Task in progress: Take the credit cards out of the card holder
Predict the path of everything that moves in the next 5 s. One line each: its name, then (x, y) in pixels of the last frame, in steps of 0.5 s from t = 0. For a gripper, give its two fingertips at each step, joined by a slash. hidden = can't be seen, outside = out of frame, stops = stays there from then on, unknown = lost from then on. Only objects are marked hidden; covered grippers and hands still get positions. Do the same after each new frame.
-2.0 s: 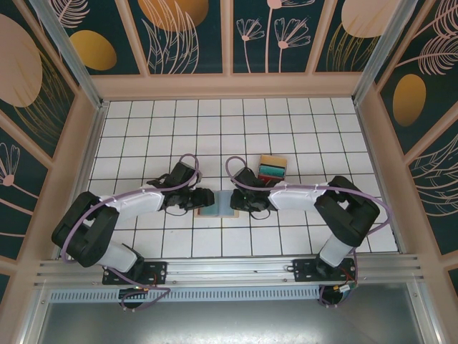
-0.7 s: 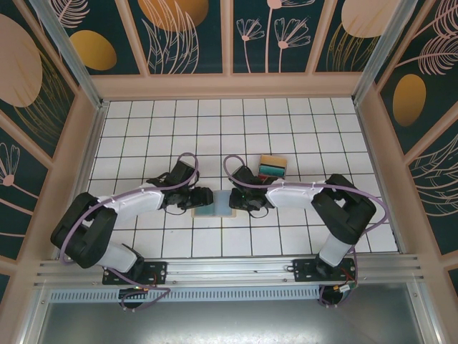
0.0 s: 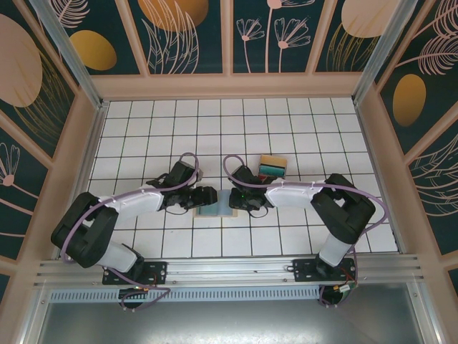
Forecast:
robot's left gripper: (202, 202)/(216, 199) (209, 199)/(220, 197) (217, 196)/(226, 195) (198, 189)/(205, 187) (194, 200)/(197, 199) (196, 201)/(199, 200) (197, 201)/(199, 200) (198, 199)/(198, 199) (198, 199)/(198, 199) (196, 200)/(196, 199) (196, 202)/(197, 202)
robot's right gripper: (233, 203)/(239, 204) (233, 203)/(239, 204) (234, 199)/(241, 200) (228, 194)/(233, 195) (216, 198)/(219, 199) (214, 201)/(216, 202) (213, 202)/(214, 202) (216, 202)/(216, 202) (219, 202)/(219, 202) (211, 199)/(215, 200) (212, 201)/(215, 202)

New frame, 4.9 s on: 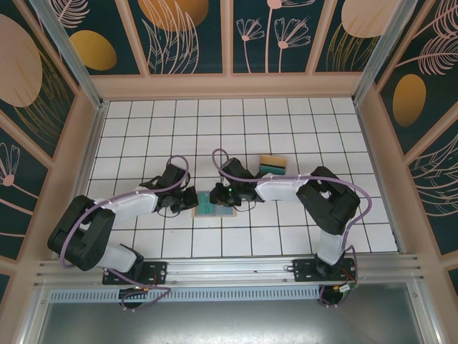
teal credit card: (205, 203) (206, 203) (207, 203) (210, 204) (212, 204) (213, 204) (215, 203) (226, 200) (240, 186) hidden hidden
robot's left gripper: (196, 202)/(196, 202) (197, 203)/(198, 203) (198, 203)/(198, 203) (198, 203)/(198, 203) (198, 203)/(198, 203) (198, 203)/(198, 203) (198, 203)/(198, 203) (198, 203)/(198, 203) (196, 192)/(201, 190) (192, 183)/(208, 178) (191, 185)/(207, 180)
robot's right gripper: (211, 201)/(215, 202) (212, 202)/(216, 203) (214, 204)/(217, 205) (216, 205)/(216, 205) (221, 205)/(221, 205) (217, 204)/(220, 205) (220, 203)/(221, 204) (230, 202)/(230, 202) (245, 179)/(245, 179) (263, 173)/(263, 173) (271, 180)/(271, 179)

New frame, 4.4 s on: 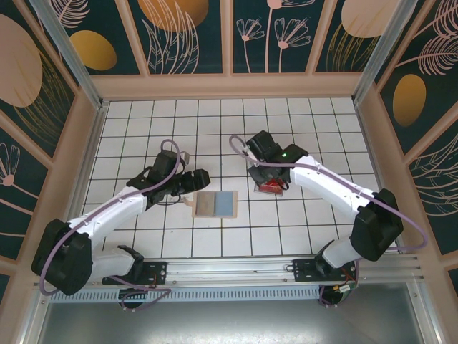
robot's right gripper: (260, 171)/(261, 171) (270, 175)/(270, 175) (273, 186)/(274, 186) (269, 181)/(269, 181) (273, 172)/(273, 172) (272, 168)/(272, 168) (272, 170)/(272, 170) (272, 170)/(272, 170) (273, 173)/(273, 172) (273, 174)/(273, 173) (277, 163)/(280, 157)

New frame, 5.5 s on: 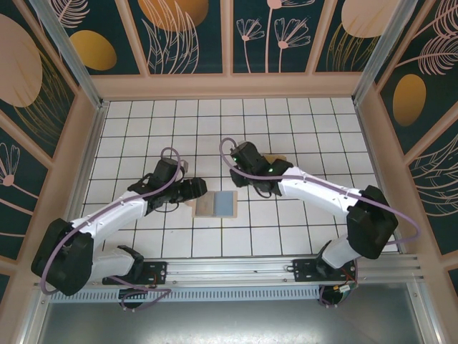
robot's left gripper: (191, 192)/(205, 188) (195, 197)/(205, 194) (198, 201)/(209, 199) (197, 203)/(208, 201) (195, 203)/(206, 201) (200, 203)/(213, 201) (206, 204)/(218, 202) (218, 199)/(229, 197) (212, 184)/(223, 183) (191, 195)/(204, 192) (194, 201)/(206, 198)
robot's right gripper: (236, 172)/(243, 170) (238, 200)/(239, 200) (237, 204)/(237, 204) stops

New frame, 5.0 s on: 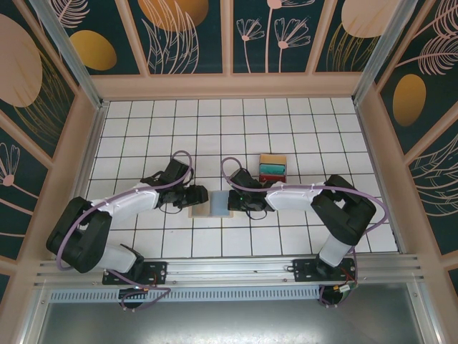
robot's left gripper: (194, 201)/(206, 198) (194, 203)/(205, 200) (197, 203)/(208, 200) (199, 203)/(215, 198) (208, 199)/(220, 195) (199, 196)/(206, 194) (192, 202)/(194, 201) (195, 203)/(198, 203) stops
robot's right gripper: (233, 203)/(234, 203) (233, 203)/(234, 203) (233, 203)/(234, 203) (233, 203)/(234, 203) (236, 203)/(237, 203) (233, 198)/(235, 198) (216, 200)/(217, 200) (214, 201)/(216, 201) (213, 205)/(214, 205) stops

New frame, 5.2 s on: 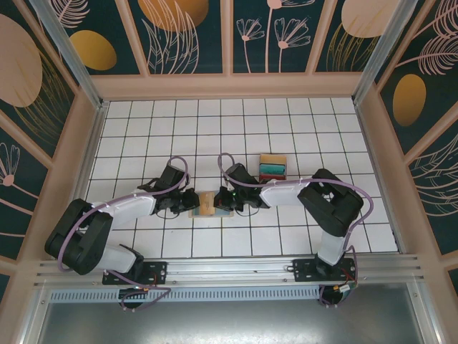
gold credit card: (208, 204) (216, 204) (229, 197) hidden hidden hidden hidden hidden hidden hidden hidden
robot's left gripper: (196, 204)/(198, 203) (196, 204)/(198, 203) (196, 203)/(198, 203) (195, 198)/(202, 196) (190, 192)/(209, 187) stops
robot's right gripper: (215, 205)/(215, 205) (223, 205)/(223, 205) (235, 197)/(235, 197) (250, 161)/(250, 161) (271, 159)/(271, 159) (277, 162)/(277, 162) (276, 163)/(276, 163) (275, 162)/(276, 159) (278, 152)/(281, 147) (274, 163)/(279, 155) (274, 157)/(279, 150)

